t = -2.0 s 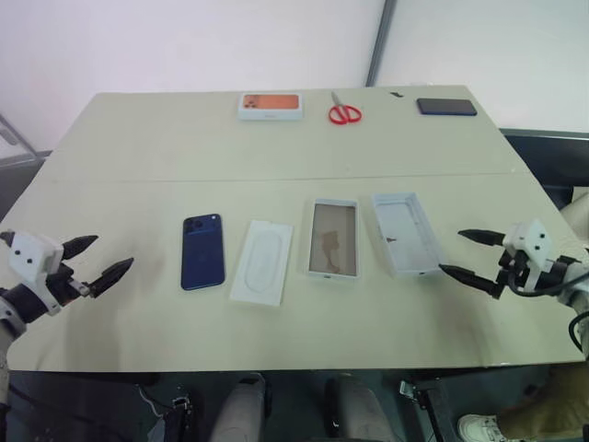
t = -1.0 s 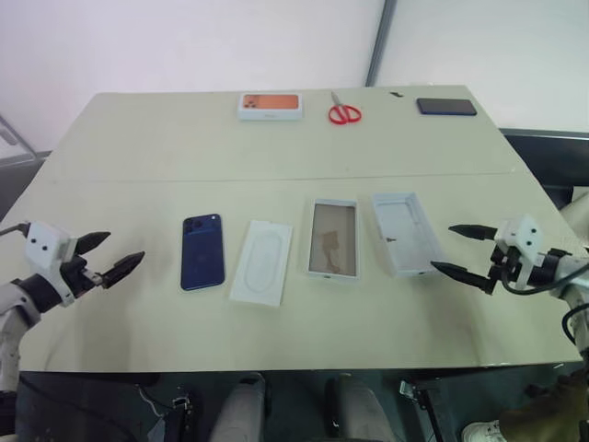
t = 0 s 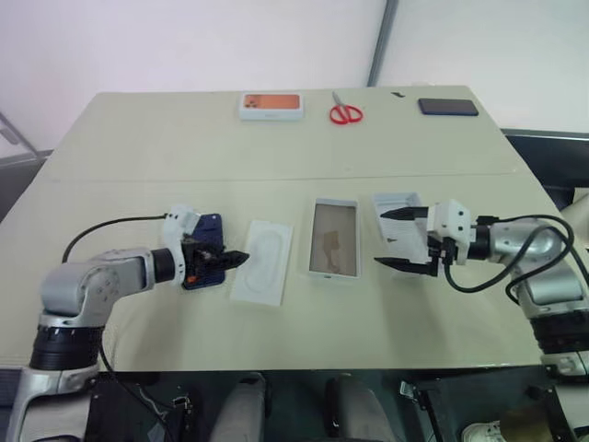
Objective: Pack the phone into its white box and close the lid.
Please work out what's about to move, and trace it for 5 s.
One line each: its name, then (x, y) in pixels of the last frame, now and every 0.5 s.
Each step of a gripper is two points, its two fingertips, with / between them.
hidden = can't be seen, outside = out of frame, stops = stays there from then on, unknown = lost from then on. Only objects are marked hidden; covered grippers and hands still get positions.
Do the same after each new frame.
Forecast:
white insert tray: (262, 262) (262, 262) (265, 263) (264, 262) (260, 235) (266, 216) (278, 212) (293, 228) (294, 239) (292, 242) (290, 245)
white box base with brown interior: (334, 239) (334, 239) (334, 239) (334, 239) (334, 239) (317, 238) (294, 244) (293, 244) stops
left gripper: (247, 255)/(249, 257) (266, 255)/(262, 259) (257, 260)/(253, 262) (253, 254)/(251, 257) (248, 232)/(247, 235) (253, 215)/(251, 217) (264, 211)/(262, 214) (280, 222)/(278, 225) (266, 212)/(272, 216) (229, 200)/(250, 206) (212, 204)/(233, 215)
right gripper: (379, 215)/(374, 259) (374, 215)/(366, 258) (374, 215)/(365, 257) (349, 222)/(341, 264) (329, 258)/(324, 289) (309, 265)/(305, 275) (299, 254)/(295, 279) (361, 237)/(353, 265) (342, 221)/(334, 244) (309, 217)/(304, 229) (292, 243)/(290, 251)

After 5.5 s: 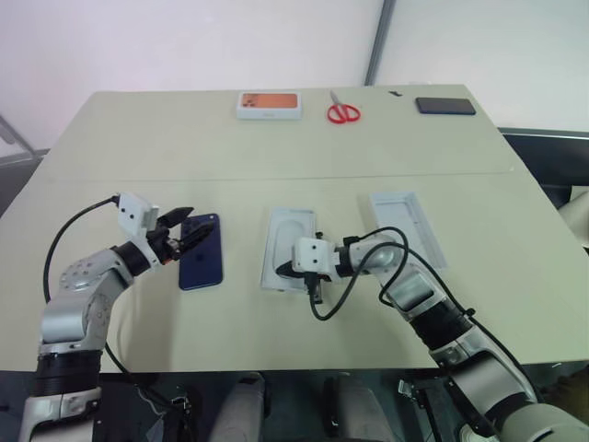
dark blue phone: (202, 251) (202, 251) (202, 251) (207, 251) (210, 249) (211, 246) (214, 243) (207, 237) (205, 223) (212, 218) (217, 222)
white insert tray: (288, 249) (288, 249) (288, 249) (288, 249) (288, 249) (288, 249) (288, 249) (288, 249) (284, 249) (280, 249) (262, 248)
white box base with brown interior: (288, 250) (288, 250) (288, 250) (288, 250) (288, 250) (288, 250) (288, 250) (288, 250) (284, 250) (280, 250) (262, 249)
left gripper: (194, 208)/(215, 225) (173, 227)/(193, 237) (178, 247)/(176, 252) (200, 244)/(196, 251) (210, 244)/(206, 249) (215, 244)/(213, 248) (219, 240)/(216, 244) (209, 236)/(207, 239) (206, 220)/(204, 224) (213, 216)/(211, 220) (220, 220)/(218, 224)
right gripper: (275, 270)/(276, 273) (265, 227)/(265, 230) (233, 234)/(233, 238) (228, 238)/(228, 244) (230, 239)/(230, 245) (231, 239)/(231, 246) (234, 239)/(233, 246) (240, 214)/(234, 240) (279, 263)/(281, 296) (275, 276)/(276, 292) (252, 274)/(250, 290)

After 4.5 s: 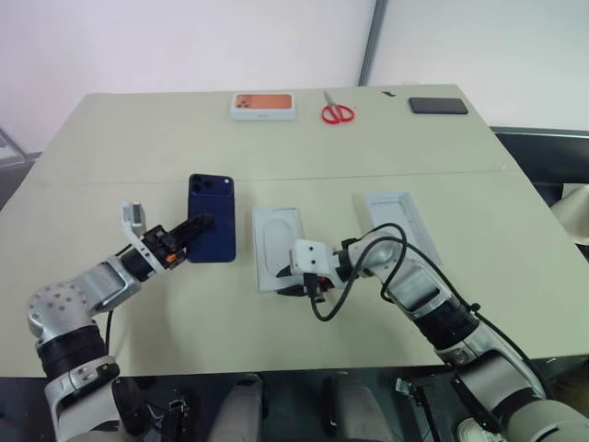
dark blue phone: (212, 218) (217, 222) (236, 229) (255, 235) (271, 241) (271, 242) (271, 243) (271, 243) (286, 243) (319, 243) (339, 243)
white insert tray: (280, 249) (262, 248) (265, 246) (267, 245) (269, 244) hidden hidden hidden hidden hidden hidden
white box base with brown interior: (280, 250) (262, 249) (265, 247) (268, 246) (270, 245) (270, 245) (271, 245) (271, 245) (287, 245) (319, 245) (339, 245)
left gripper: (213, 216)/(211, 220) (220, 220)/(218, 224) (237, 227)/(235, 230) (255, 234)/(252, 237) (266, 232)/(262, 239) (261, 236)/(257, 243) (258, 236)/(253, 243) (241, 245)/(240, 248) (262, 250)/(261, 252) (294, 248)/(293, 251) (310, 244)/(309, 247)
right gripper: (275, 276)/(276, 292) (252, 274)/(250, 290) (281, 256)/(277, 278) (310, 239)/(303, 265) (324, 228)/(315, 257) (314, 226)/(306, 256) (305, 221)/(295, 250) (303, 239)/(303, 241) (312, 243)/(312, 246) (344, 243)/(344, 246) (364, 245)/(364, 248)

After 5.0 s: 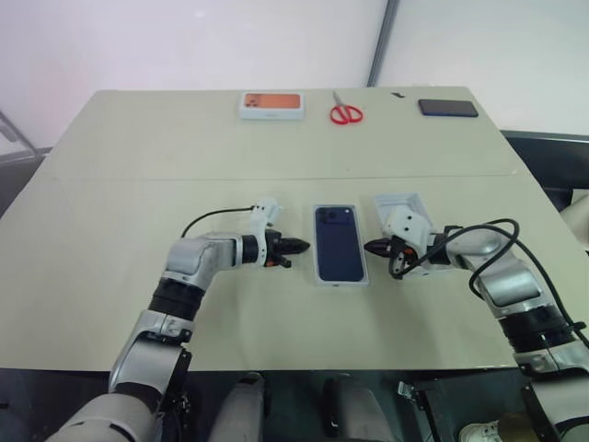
white box lid with blue phone picture: (411, 234) (418, 236) (431, 233) (427, 234) (424, 234) (427, 234) (425, 234) (423, 233) (422, 226) (344, 174) (312, 183)
left gripper: (310, 244)/(309, 247) (281, 221)/(280, 224) (244, 215)/(253, 220) (226, 218)/(244, 239) (226, 220)/(247, 250) (242, 223)/(260, 256) (245, 224)/(265, 256) (246, 223)/(267, 254) (246, 222)/(267, 253) (229, 205)/(255, 232) (227, 196)/(255, 221)
right gripper: (364, 245)/(364, 248) (367, 226)/(367, 228) (377, 220)/(370, 236) (408, 213)/(382, 234) (411, 220)/(382, 237) (400, 236)/(379, 241) (394, 237)/(381, 239) (392, 233)/(387, 235) (386, 224)/(381, 225) (332, 168)/(334, 172) (302, 185)/(304, 189)

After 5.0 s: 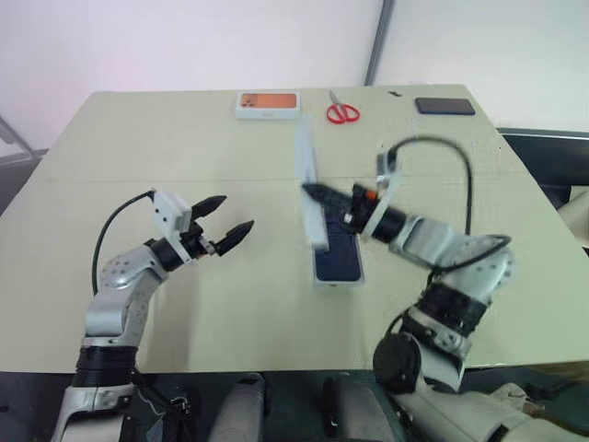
white box lid with blue phone picture: (312, 183) (306, 222) (288, 223) (290, 230) (299, 235) (312, 237) (323, 239) (330, 239) (337, 239) stops
left gripper: (227, 196)/(255, 221) (231, 201)/(258, 225) (237, 205)/(264, 229) (262, 226)/(271, 235) (279, 229)/(280, 232) (283, 227)/(284, 230) (280, 229)/(281, 232) (291, 230)/(292, 232) (303, 230)/(304, 233) (310, 228)/(310, 231) (311, 227)/(311, 230)
right gripper: (302, 185)/(304, 189) (295, 209)/(297, 213) (279, 214)/(280, 218) (281, 219)/(283, 222) (299, 214)/(300, 218) (334, 203)/(333, 206) (357, 200)/(355, 203) (358, 206)/(357, 208) (359, 211)/(359, 214) (363, 219)/(363, 222) (364, 223)/(364, 225)

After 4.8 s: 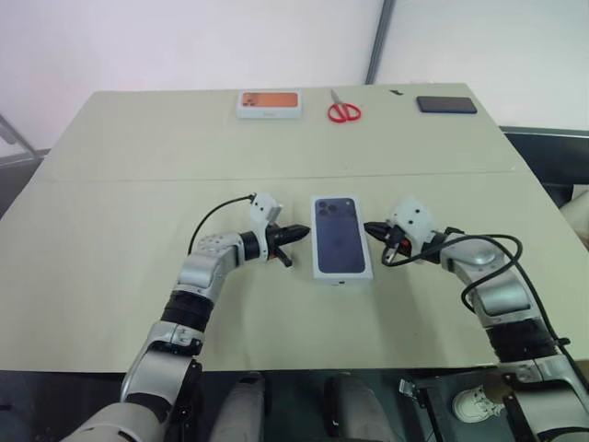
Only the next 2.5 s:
left gripper: (310, 227)/(310, 230) (312, 227)/(312, 229) (322, 220)/(322, 223) (324, 220)/(326, 225) (284, 219)/(296, 232) (223, 202)/(248, 223)
right gripper: (364, 224)/(364, 227) (364, 221)/(364, 224) (356, 215)/(356, 218) (347, 222)/(346, 226) (349, 230)/(341, 248) (367, 216)/(350, 252)

